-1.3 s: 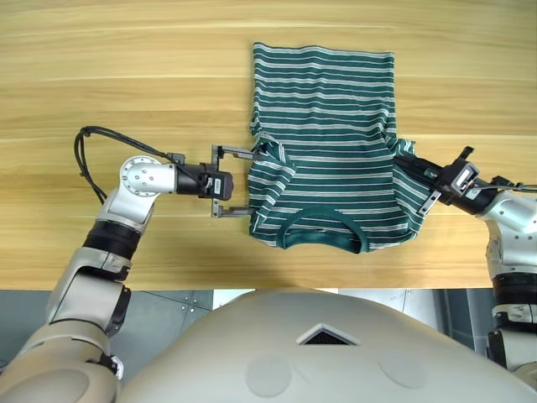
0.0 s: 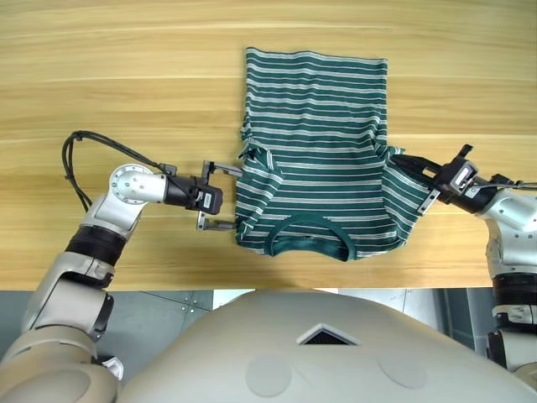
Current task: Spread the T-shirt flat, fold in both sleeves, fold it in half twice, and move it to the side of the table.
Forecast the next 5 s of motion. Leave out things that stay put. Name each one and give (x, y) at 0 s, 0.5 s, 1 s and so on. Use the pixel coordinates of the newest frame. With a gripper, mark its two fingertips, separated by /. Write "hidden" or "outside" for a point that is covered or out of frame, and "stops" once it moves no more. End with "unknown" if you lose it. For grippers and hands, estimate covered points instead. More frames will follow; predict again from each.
left gripper: (250, 175)/(242, 227) (255, 170)/(247, 222) (259, 165)/(252, 218) (263, 160)/(257, 213) (239, 188)/(234, 236) (239, 189)/(234, 237) (240, 188)/(236, 236) (245, 186)/(240, 235) (248, 185)/(243, 233) stops
right gripper: (392, 156)/(390, 160) (408, 164)/(403, 170) (423, 171)/(416, 181) (439, 179)/(430, 192) (425, 175)/(420, 192) (424, 174)/(420, 193) (423, 180)/(420, 198) (420, 194)/(414, 206) (419, 196)/(418, 201) (415, 182)/(413, 186) (377, 177)/(377, 181)

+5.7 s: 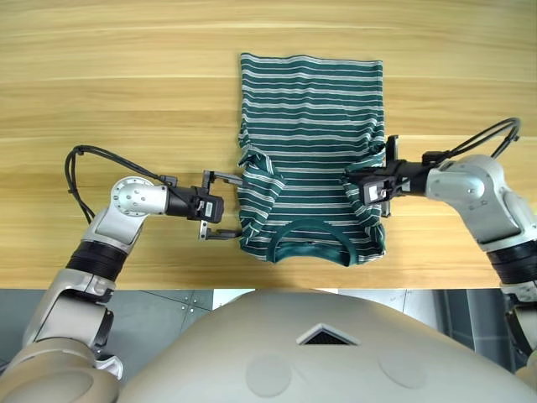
green striped T-shirt: (312, 158) (312, 158) (313, 158) (310, 161) (313, 161) (315, 161) (314, 160) (303, 152) (294, 147) stops
left gripper: (251, 185)/(246, 233) (252, 185)/(247, 233) (255, 173)/(252, 226) (250, 172)/(246, 224) (250, 151)/(251, 203) (251, 129)/(255, 182) (249, 111)/(258, 164) (241, 105)/(253, 156) (233, 91)/(249, 143) (231, 83)/(249, 138) (231, 116)/(242, 170)
right gripper: (346, 175)/(346, 180) (342, 179)/(344, 186) (383, 151)/(374, 188) (365, 191)/(357, 241) (375, 165)/(360, 216) (384, 140)/(364, 191) (389, 118)/(364, 168) (376, 105)/(353, 156) (362, 100)/(341, 151) (355, 108)/(334, 162) (354, 138)/(339, 195)

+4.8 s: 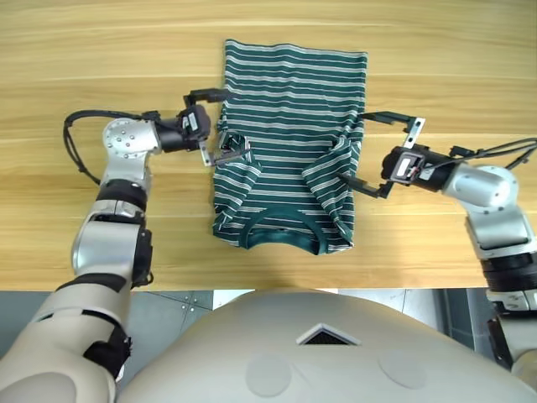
green striped T-shirt: (290, 146) (290, 148) (291, 148) (291, 148) (292, 147) (291, 153) (291, 162) (292, 151) (295, 125) (296, 110) (296, 110)
left gripper: (236, 95)/(251, 151) (223, 147)/(228, 198) (217, 184)/(216, 226) (221, 199)/(219, 226) (225, 215)/(223, 226) (227, 215)/(225, 221) (227, 205)/(225, 212) (229, 165)/(228, 172) (232, 105)/(233, 111) (236, 75)/(238, 80) (232, 80)/(240, 88)
right gripper: (357, 115)/(337, 175) (349, 172)/(341, 224) (344, 208)/(343, 251) (342, 215)/(342, 243) (341, 222)/(341, 235) (347, 223)/(347, 231) (358, 222)/(358, 230) (358, 182)/(357, 190) (350, 116)/(348, 122) (343, 79)/(342, 85) (346, 79)/(340, 86)

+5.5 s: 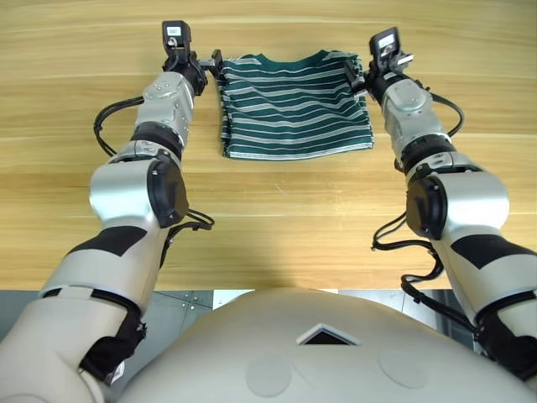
green striped T-shirt: (295, 107) (294, 107) (301, 127) (289, 159) (302, 159) (294, 171) (282, 175) stops
left gripper: (195, 57)/(221, 69) (144, 33)/(186, 34) (146, 35)/(189, 35) (154, 32)/(200, 30) (226, 82)/(243, 120) (248, 97)/(252, 151) (234, 81)/(240, 138) (217, 108)/(217, 161) (217, 149)/(210, 195) (227, 176)/(219, 217) (238, 204)/(227, 239)
right gripper: (374, 57)/(347, 65) (398, 44)/(352, 62) (353, 105)/(344, 158) (289, 160)/(295, 230) (331, 111)/(322, 168) (334, 140)/(327, 194) (328, 170)/(325, 225) (348, 172)/(346, 223) (354, 181)/(353, 227) (342, 192)/(343, 234) (330, 203)/(333, 242)

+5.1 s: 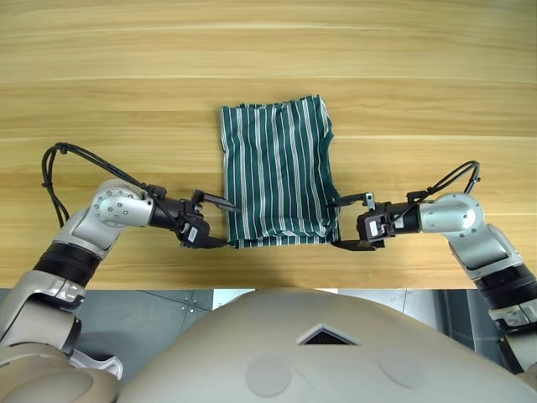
green striped T-shirt: (279, 174) (279, 174) (279, 173) (282, 173) (285, 174) (286, 160) (288, 140) (291, 130) stops
left gripper: (240, 210)/(229, 243) (234, 222)/(231, 237) (235, 227)/(233, 232) (235, 201)/(234, 208) (236, 176)/(235, 183) (241, 137)/(241, 144) (230, 109)/(238, 117) (224, 88)/(238, 104) (229, 70)/(243, 97) (249, 115)/(253, 127) (258, 125)/(258, 129)
right gripper: (328, 206)/(331, 243) (328, 221)/(326, 234) (329, 224)/(329, 230) (332, 201)/(332, 208) (336, 178)/(335, 185) (335, 140)/(334, 146) (341, 113)/(333, 125) (336, 81)/(319, 105) (318, 47)/(293, 84) (273, 103)/(270, 120) (270, 113)/(270, 116)

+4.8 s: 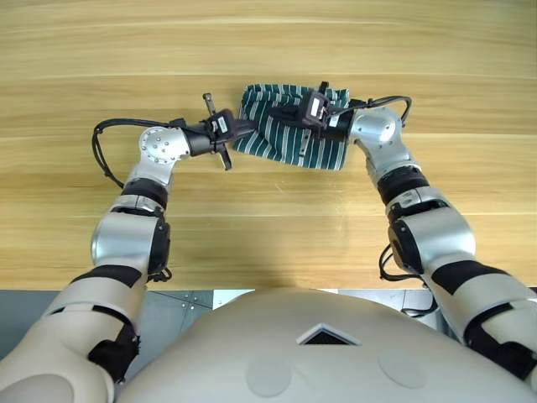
green striped T-shirt: (293, 126) (294, 127) (293, 126) (292, 126) (290, 129) (290, 131) (293, 129) (297, 127) (312, 129) (337, 189) (341, 205)
left gripper: (257, 123)/(257, 128) (260, 128)/(260, 131) (253, 130)/(253, 134) (247, 134)/(246, 138) (246, 141)/(245, 144) (246, 146)/(245, 150) (249, 148)/(248, 151) (245, 154)/(244, 157) (238, 160)/(238, 163) (244, 153)/(244, 156) (251, 149)/(251, 151)
right gripper: (268, 110)/(268, 113) (274, 117)/(274, 120) (283, 106)/(282, 110) (288, 98)/(286, 102) (276, 97)/(275, 101) (268, 98)/(267, 101) (276, 104)/(275, 107) (289, 104)/(288, 108) (318, 107)/(317, 110) (337, 163)/(337, 166) (314, 183)/(314, 186)

